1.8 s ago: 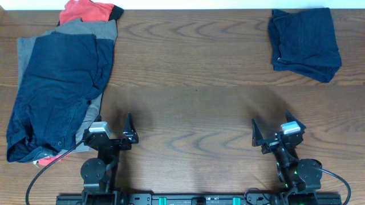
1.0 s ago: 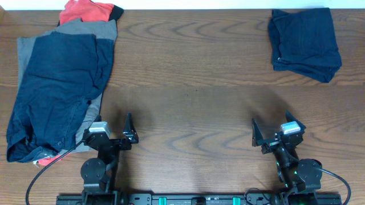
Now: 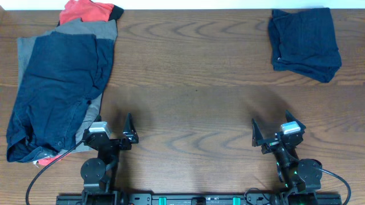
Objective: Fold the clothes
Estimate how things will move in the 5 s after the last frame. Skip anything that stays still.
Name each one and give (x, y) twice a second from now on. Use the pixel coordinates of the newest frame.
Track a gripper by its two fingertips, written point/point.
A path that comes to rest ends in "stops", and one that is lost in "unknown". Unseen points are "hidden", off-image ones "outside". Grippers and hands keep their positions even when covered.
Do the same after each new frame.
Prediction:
robot's left gripper: (101, 116)/(129, 114) (101, 116)/(129, 114) (101, 116)/(129, 114) (101, 116)/(129, 114) (101, 116)/(129, 114) (100, 116)/(129, 115) (91, 98)/(124, 96) (85, 68)/(120, 71) (29, 88)/(59, 76) (7, 126)/(34, 110) outside/(22, 126)
robot's right gripper: (253, 119)/(283, 111) (253, 119)/(283, 111) (253, 119)/(283, 111) (253, 119)/(283, 111) (258, 117)/(289, 111) (262, 113)/(296, 107) (260, 91)/(295, 80) (232, 69)/(255, 57) (222, 75)/(240, 62) (222, 75)/(239, 62) (219, 76)/(236, 65)

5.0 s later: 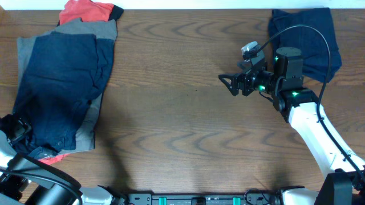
navy blue shorts: (59, 91) (59, 91) (63, 84) (83, 66) (140, 58) (189, 73) (193, 76) (193, 76) (193, 75) (187, 80) (184, 90)
robot's left gripper: outside/(22, 126) (16, 145)/(31, 135) (18, 123)/(18, 122) (121, 63)/(121, 62) (227, 82)/(228, 82) (228, 79)/(250, 95) (183, 51)/(211, 63) (179, 67)/(202, 77) (188, 80)/(189, 80) (167, 99)/(169, 100) (144, 139)/(166, 142)
robot's right gripper: (219, 76)/(236, 65) (220, 76)/(236, 65) (220, 72)/(236, 61) (247, 57)/(262, 49) (305, 46)/(323, 43) (308, 47)/(325, 45) (301, 52)/(317, 51) (287, 58)/(302, 57) (286, 59)/(297, 58) (286, 61)/(295, 60) (274, 68)/(282, 68)

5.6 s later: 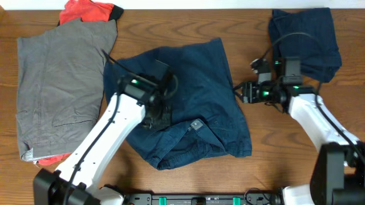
navy blue shorts: (182, 105) (183, 101) (187, 86) (189, 84) (189, 84) (187, 84) (185, 83) (184, 82) (184, 83) (186, 80) (189, 78)
robot's left gripper: (157, 120)/(162, 121) (156, 97)/(159, 97) (162, 79)/(163, 79) (156, 85)/(157, 85) (139, 83)/(140, 83) (139, 83)/(140, 83) (139, 83)/(140, 83) (132, 82)/(133, 81) (132, 82)/(133, 81) (133, 84)/(134, 84) (134, 86)/(135, 86)
robot's right gripper: (232, 91)/(244, 90) (229, 89)/(229, 89) (235, 53)/(237, 53) (224, 58)/(248, 52) (216, 96)/(216, 96) (218, 123)/(218, 123) (216, 117)/(216, 117) (208, 111)/(208, 111) (207, 127)/(207, 127) (214, 105)/(222, 102) (220, 101)/(230, 98)

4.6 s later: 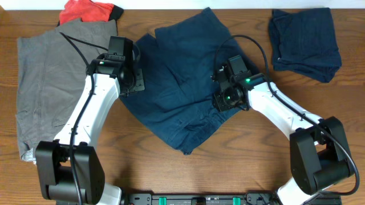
navy blue shorts: (186, 80) (189, 77) (200, 54) (200, 51) (200, 51) (200, 51) (197, 59) (190, 76) (184, 88) (183, 92) (182, 94)
robot's left gripper: (133, 85)/(134, 85) (134, 85)/(135, 85) (134, 84)/(135, 84) (128, 64)/(147, 61) (123, 63)/(144, 54) (131, 57)/(138, 54) (132, 70)/(132, 69) (127, 114)/(127, 113) (133, 135)/(134, 135) (115, 127)/(144, 124) (110, 99)/(139, 93)
robot's right gripper: (214, 104)/(223, 101) (223, 96)/(233, 94) (233, 63)/(243, 62) (230, 59)/(255, 56) (225, 48)/(253, 42) (226, 53)/(254, 47) (228, 68)/(254, 65) (227, 76)/(254, 74) (230, 77)/(257, 78) (230, 104)/(255, 105) (229, 131)/(243, 132)

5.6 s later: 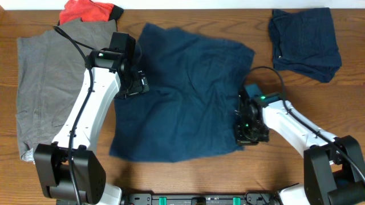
navy blue shorts: (181, 97) (185, 101) (188, 104) (188, 104) (188, 105) (186, 109) stops
robot's left gripper: (112, 94)/(140, 89) (115, 95)/(142, 90) (119, 75)/(142, 72) (121, 86)/(141, 79) (129, 85)/(136, 82) (119, 109)/(131, 106) (111, 100)/(136, 95) (120, 55)/(145, 53) (131, 53)/(147, 52) (134, 52)/(146, 52) (131, 50)/(143, 49)
robot's right gripper: (242, 145)/(242, 145) (244, 143)/(264, 144) (239, 105)/(259, 104) (238, 103)/(258, 102) (238, 101)/(257, 100) (237, 97)/(256, 95) (235, 58)/(250, 56) (228, 59)/(244, 56) (234, 50)/(237, 50) (227, 55)/(229, 54) (233, 52)/(236, 52)

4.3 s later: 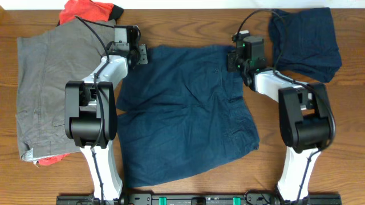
robot's left gripper: (133, 52)/(145, 52) (132, 51)/(144, 50) (131, 50)/(142, 49) (122, 54)/(136, 52) (110, 21)/(131, 16) (117, 46)/(136, 43) (119, 46)/(139, 44) (121, 49)/(139, 48) (132, 51)/(136, 51) (133, 51)/(133, 51) (132, 51)/(133, 51)
robot's right gripper: (228, 53)/(231, 53) (229, 54)/(232, 53) (231, 52)/(238, 52) (247, 32)/(261, 31) (243, 22)/(261, 21) (238, 37)/(256, 34) (238, 45)/(254, 42) (238, 46)/(253, 44) (239, 47)/(252, 45) (243, 45)/(257, 43) (240, 48)/(247, 47)

